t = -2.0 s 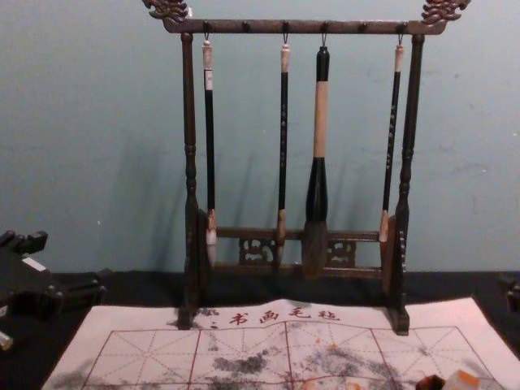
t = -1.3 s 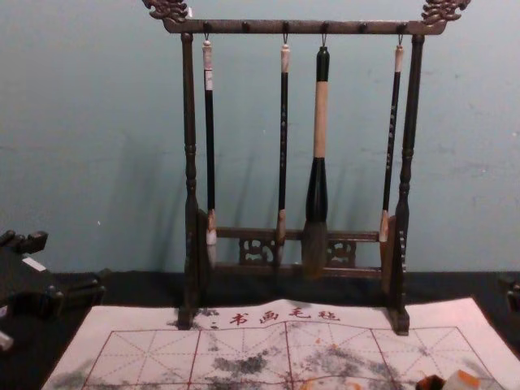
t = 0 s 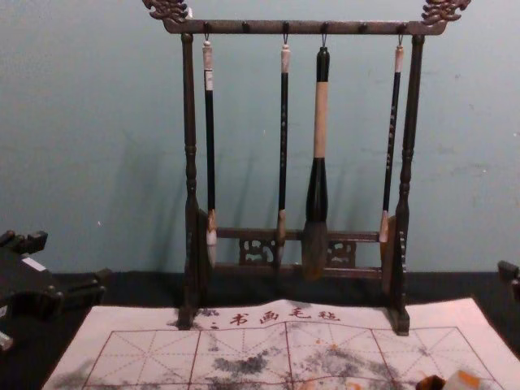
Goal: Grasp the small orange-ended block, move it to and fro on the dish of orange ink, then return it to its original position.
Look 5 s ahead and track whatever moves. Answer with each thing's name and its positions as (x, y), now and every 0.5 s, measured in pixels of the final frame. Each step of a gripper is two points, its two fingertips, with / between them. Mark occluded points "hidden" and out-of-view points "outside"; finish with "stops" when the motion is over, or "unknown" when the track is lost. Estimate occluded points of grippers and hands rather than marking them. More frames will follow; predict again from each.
robot's right gripper: (506, 267)/outside outside outside outside/(510, 353) outside/(494, 355) outside/(482, 350) outside/(476, 347) outside/(476, 347) outside/(470, 359) (467, 383)/(470, 373) (468, 382)/(470, 374)

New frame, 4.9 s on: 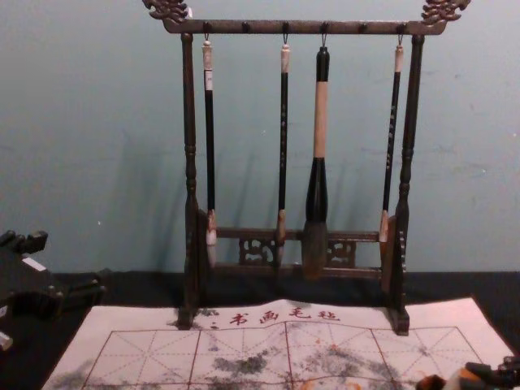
small orange-ended block: (460, 384) (460, 378) (461, 373) (455, 363) (420, 340) (372, 342) (344, 370) (329, 386) (321, 385) (323, 379) (338, 381)
robot's right gripper: (468, 382)/(470, 374) (467, 381)/(470, 373) (471, 372)/(473, 364) (484, 341)/(487, 333) (466, 287)/(469, 279) (386, 321)/(388, 313) (342, 371)/(344, 361) outside/(333, 380) (321, 386)/(323, 376) (328, 371)/(330, 361) (342, 378)/(344, 368)

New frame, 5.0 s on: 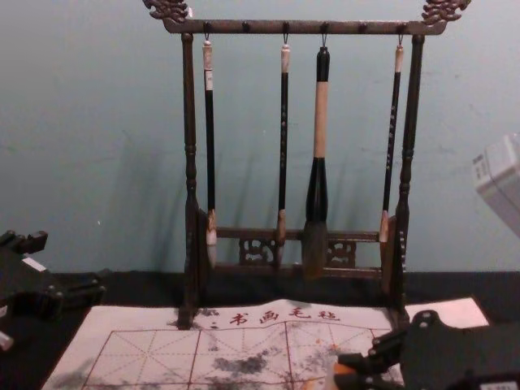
small orange-ended block: (338, 381) (334, 388) (313, 387) (302, 381) (314, 378) (325, 385) (322, 388) (310, 383) (320, 376) (346, 381) (346, 388)
robot's right gripper: (342, 378)/(344, 368) outside/(335, 386) outside/(313, 383) (303, 376)/(304, 367) (321, 370)/(323, 361) (342, 388)/(343, 377) outside/(322, 385) (312, 384)/(313, 374) (324, 366)/(325, 356) (348, 379)/(349, 369) outside/(344, 385)

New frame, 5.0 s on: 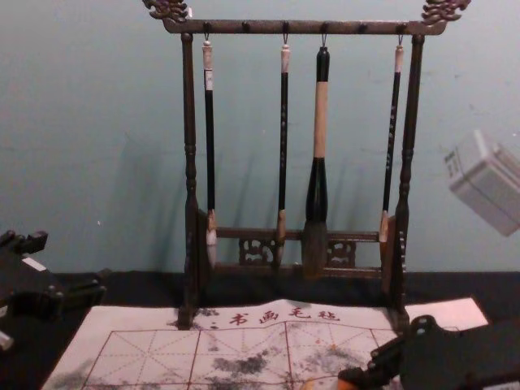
small orange-ended block: (346, 388) (322, 388) (322, 381) (330, 382) (335, 382) (343, 372) (387, 346) (426, 327) (447, 344) (457, 355) (462, 364)
robot's right gripper: outside/(344, 385) outside/(322, 388) (320, 380)/(322, 370) (339, 380)/(340, 370) (331, 388)/(332, 379) (347, 367)/(348, 357) (390, 321)/(391, 313) (449, 308)/(450, 299) (470, 329)/(471, 320) (485, 336)/(487, 327) (486, 346)/(488, 337)

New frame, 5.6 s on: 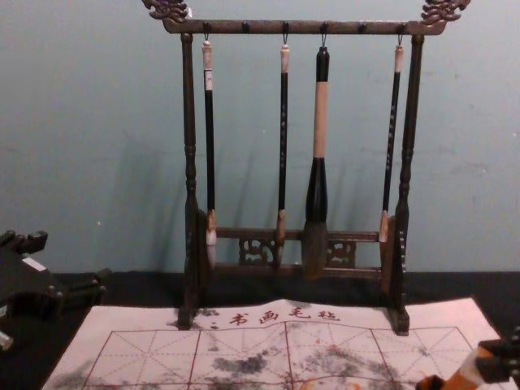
small orange-ended block: (466, 374) (467, 379) (457, 379) (454, 379) (455, 379) (458, 380) (463, 382) stops
robot's right gripper: (483, 363)/(484, 354) (475, 374)/(476, 365) (464, 375)/(465, 366) (461, 376)/(463, 367) (462, 375)/(463, 366) (462, 375)/(463, 366) (456, 388)/(460, 355) outside/(463, 340) (436, 326)/(461, 264) (485, 280)/outside (505, 324)/outside

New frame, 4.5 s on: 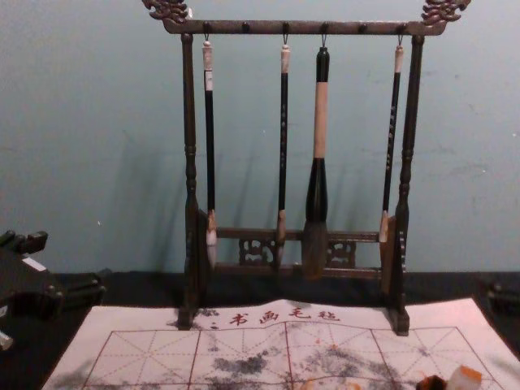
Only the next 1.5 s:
robot's right gripper: (485, 280)/outside (505, 324)/outside stops

